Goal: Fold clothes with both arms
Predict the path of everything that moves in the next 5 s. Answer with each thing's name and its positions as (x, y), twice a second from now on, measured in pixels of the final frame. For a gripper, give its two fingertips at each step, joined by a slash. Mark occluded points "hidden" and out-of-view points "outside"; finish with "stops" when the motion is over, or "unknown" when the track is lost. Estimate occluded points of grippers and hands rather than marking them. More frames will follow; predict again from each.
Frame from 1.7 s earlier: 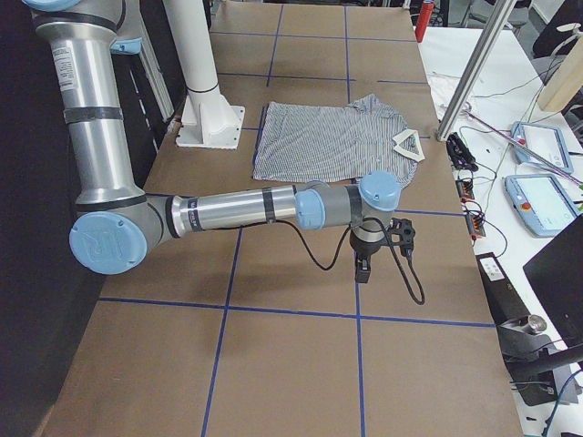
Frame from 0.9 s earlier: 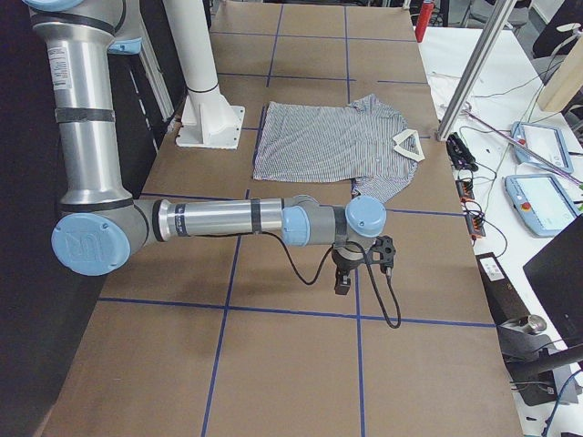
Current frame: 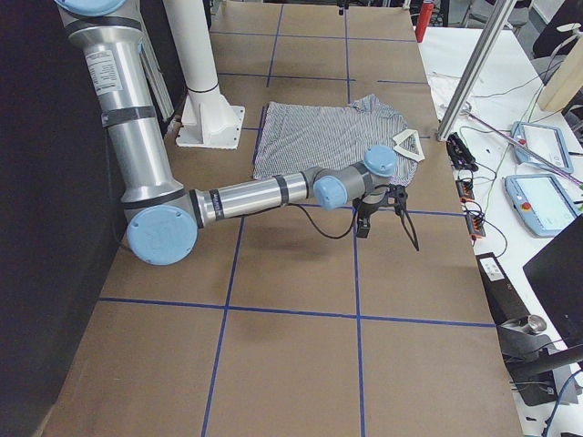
robot's left gripper: (345, 12)/(340, 18) (347, 15)/(341, 20) (348, 15)/(341, 19) (349, 14)/(343, 18) (350, 14)/(343, 18) (350, 14)/(343, 19) (349, 14)/(343, 19) (349, 14)/(342, 19) (350, 14)/(343, 19) (361, 26)/(356, 31) (368, 54)/(366, 62)
robot's right gripper: (359, 211)/(359, 235) (383, 184)/(377, 204) (381, 185)/(374, 203) (380, 189)/(373, 206) (379, 197)/(372, 212) (378, 202)/(375, 210) (377, 194)/(377, 194) (375, 151)/(375, 151) (380, 139)/(380, 139) (381, 126)/(376, 137) (374, 120)/(367, 139)

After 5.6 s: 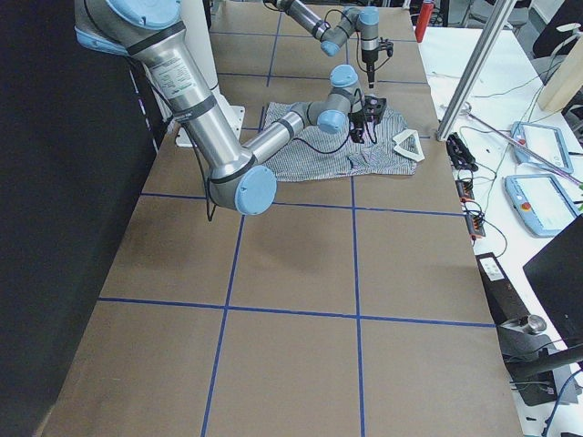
robot's left gripper: (369, 82)/(370, 89) (370, 90)/(370, 97) (371, 94)/(371, 99) (373, 97)/(373, 97) (373, 99)/(373, 99) (372, 117)/(372, 117) (377, 119)/(377, 119) (375, 115)/(378, 119) (371, 108)/(373, 112) (367, 105)/(369, 108) (367, 105)/(369, 108)
robot's right gripper: (370, 123)/(362, 142) (369, 127)/(362, 146) (369, 127)/(361, 147) (368, 127)/(361, 147) (370, 131)/(362, 151) (370, 140)/(363, 160) (371, 142)/(364, 162) (379, 147)/(371, 165) (397, 150)/(390, 167) (407, 156)/(400, 172) (404, 161)/(399, 173)

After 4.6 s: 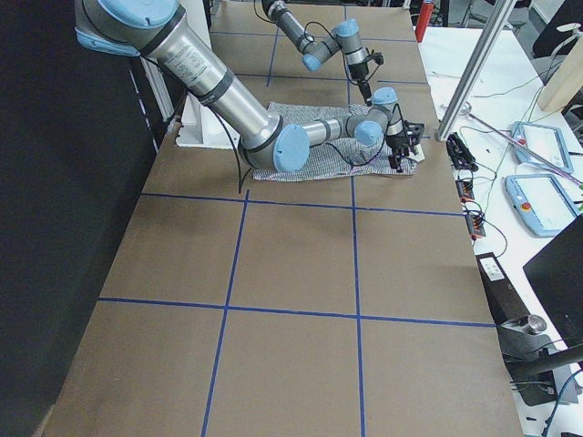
robot's left gripper: (367, 105)/(369, 108) (367, 105)/(369, 108) (366, 104)/(368, 107) (366, 105)/(368, 108) (366, 105)/(368, 108) (366, 104)/(368, 107) (362, 93)/(364, 95) (356, 84)/(357, 86) stops
robot's right gripper: (406, 157)/(400, 172) (404, 162)/(400, 173) (403, 169)/(403, 169) (404, 176)/(404, 176) (405, 181)/(404, 182) (408, 173)/(407, 186) (384, 159)/(379, 179) (333, 150)/(323, 169) (297, 154)/(284, 169) (280, 160)/(267, 172) (272, 166)/(258, 177)

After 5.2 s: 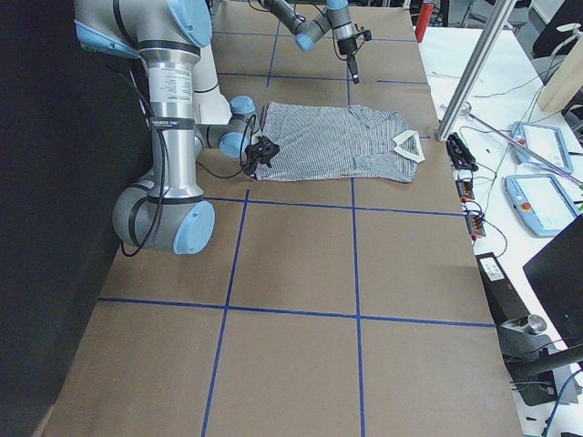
striped polo shirt: (334, 143) (334, 143) (334, 143) (332, 144) (329, 146) (329, 146) (329, 145) (328, 144) (328, 143) (337, 144) (350, 146)
robot's left gripper: (355, 84)/(356, 85) (355, 84)/(356, 86) (355, 84)/(357, 86) (339, 88)/(341, 90) (294, 93)/(296, 96) (272, 101)/(273, 106) (266, 105)/(267, 109) (262, 107)/(263, 111) (264, 105)/(264, 105) (270, 87)/(270, 87) (320, 86)/(320, 86)
robot's right gripper: (269, 168)/(256, 179) (261, 174)/(252, 181) (254, 177)/(254, 177) (251, 175)/(250, 175) (245, 174)/(245, 174) (245, 174)/(244, 174) (245, 174)/(244, 174) (245, 174)/(244, 174) (245, 174)/(244, 174) (262, 160)/(262, 161) (319, 155)/(319, 155)

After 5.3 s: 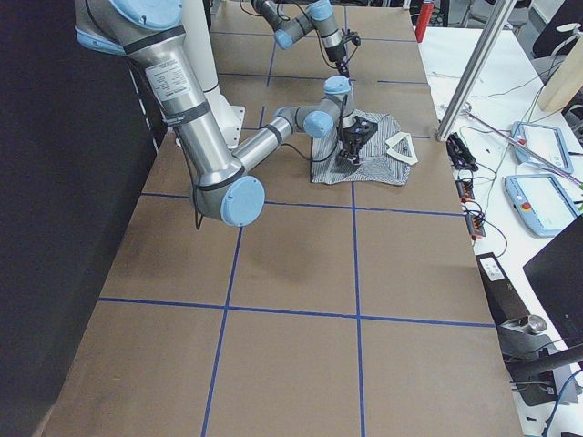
striped polo shirt: (360, 147) (362, 147) (364, 147) (366, 147) (366, 147) (366, 147) (366, 147) (365, 147) (349, 152) (324, 156) (293, 159)
robot's left gripper: (348, 87)/(348, 87) (366, 94)/(366, 94) (371, 102)/(371, 102) (379, 93)/(381, 96) (379, 91)/(382, 95) (378, 92)/(381, 95) (378, 92)/(381, 95) (378, 92)/(380, 96) (377, 93)/(380, 96) (373, 93)/(376, 96) (347, 96)/(349, 98)
robot's right gripper: (358, 162)/(357, 163) (393, 170)/(392, 170) (400, 177)/(399, 179) (405, 172)/(397, 182) (388, 168)/(378, 181) (345, 167)/(333, 179) (335, 173)/(324, 184) (333, 177)/(329, 181) (317, 173)/(316, 174) (264, 156)/(264, 156) (234, 150)/(233, 151)

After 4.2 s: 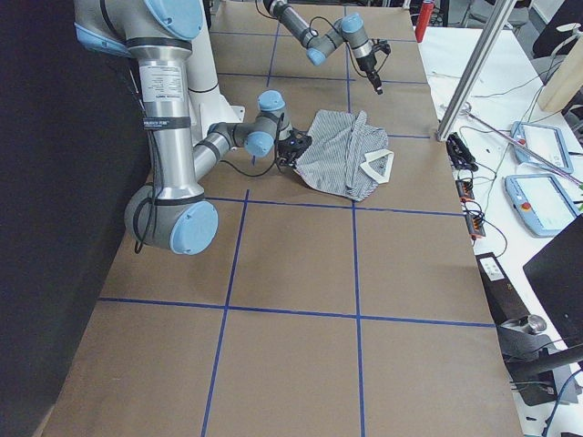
striped polo shirt: (343, 154) (312, 157) (290, 159) (289, 159) (289, 159) (292, 157) (299, 151) (306, 146) (315, 142) (326, 139) (334, 137)
robot's left gripper: (377, 93)/(380, 96) (367, 94)/(369, 97) (334, 99)/(336, 101) (305, 109)/(307, 113) (300, 110)/(302, 115) (296, 112)/(298, 118) (297, 115)/(297, 116) (320, 105)/(320, 106) (362, 106)/(362, 107) (382, 112)/(382, 112) (392, 103)/(393, 105)
robot's right gripper: (297, 167)/(296, 168) (248, 152)/(247, 152) (240, 143)/(233, 149) (267, 133)/(250, 146) (275, 135)/(258, 148) (277, 137)/(259, 151) (277, 139)/(259, 152) (284, 136)/(267, 150) (320, 131)/(304, 146) (352, 128)/(337, 143) (369, 127)/(357, 143)

